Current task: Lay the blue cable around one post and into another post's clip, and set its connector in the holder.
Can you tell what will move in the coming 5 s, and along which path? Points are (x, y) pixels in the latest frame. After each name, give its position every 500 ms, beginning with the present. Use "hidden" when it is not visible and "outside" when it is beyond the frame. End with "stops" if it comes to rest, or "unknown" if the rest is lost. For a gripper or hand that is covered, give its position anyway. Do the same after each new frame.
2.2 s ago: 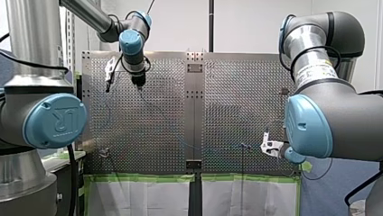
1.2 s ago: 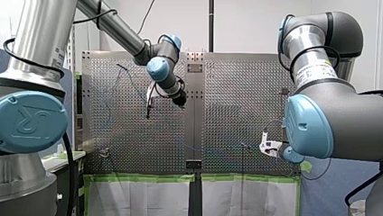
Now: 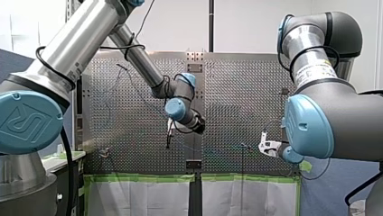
robot's left gripper: (203, 128) (204, 142) (204, 152) (203, 160) (204, 166) (204, 159) (200, 156) (201, 152) stops

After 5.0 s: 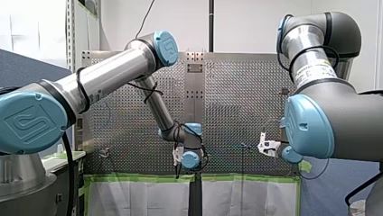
robot's left gripper: (202, 150) (202, 150) (202, 149) (202, 149) (204, 150) (204, 150) (204, 150) (209, 149) (218, 155) (228, 155) (229, 153)
robot's right gripper: (274, 146) (276, 146) (276, 146) (276, 146) (277, 146) (278, 146) (278, 146) (280, 147) (292, 148) (296, 146) (296, 143)

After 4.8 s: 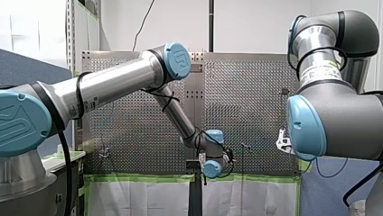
robot's left gripper: (230, 153) (229, 152) (226, 158) (219, 156) (224, 158) (234, 161) (234, 159) (228, 159) (224, 157) (224, 156) (220, 154)
robot's right gripper: (297, 144) (295, 145) (294, 149) stops

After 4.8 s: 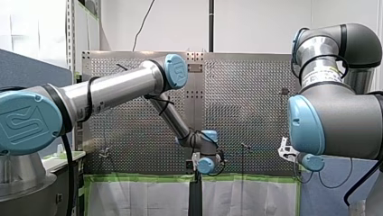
robot's left gripper: (221, 155) (220, 153) (221, 150) (221, 149) (221, 149) (223, 149) (229, 155) (228, 163) (237, 158) (241, 157) (240, 155)

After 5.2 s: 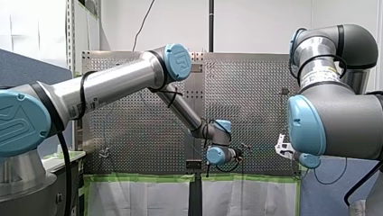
robot's left gripper: (240, 155) (239, 155) (239, 155) (237, 153) (232, 139) (232, 125) (227, 113) (221, 100) (205, 90) (191, 90) (182, 105)
robot's right gripper: (291, 149) (290, 148) (290, 149) (290, 149) (289, 149) (288, 148) (286, 148) (286, 149) (285, 150) stops

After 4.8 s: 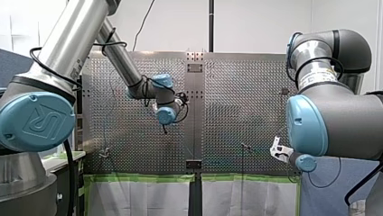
blue cable: (171, 122) (171, 122) (171, 122) (171, 122) (171, 122) (171, 122) (172, 122) (173, 121) (174, 119) (176, 117) (177, 116)
robot's left gripper: (184, 98) (180, 117) (175, 125) (167, 135) (162, 143) stops
robot's right gripper: (284, 151) (283, 151) (282, 151) (281, 151) (280, 151) (280, 151) (284, 146) (281, 137) (275, 124) (269, 110) (276, 99)

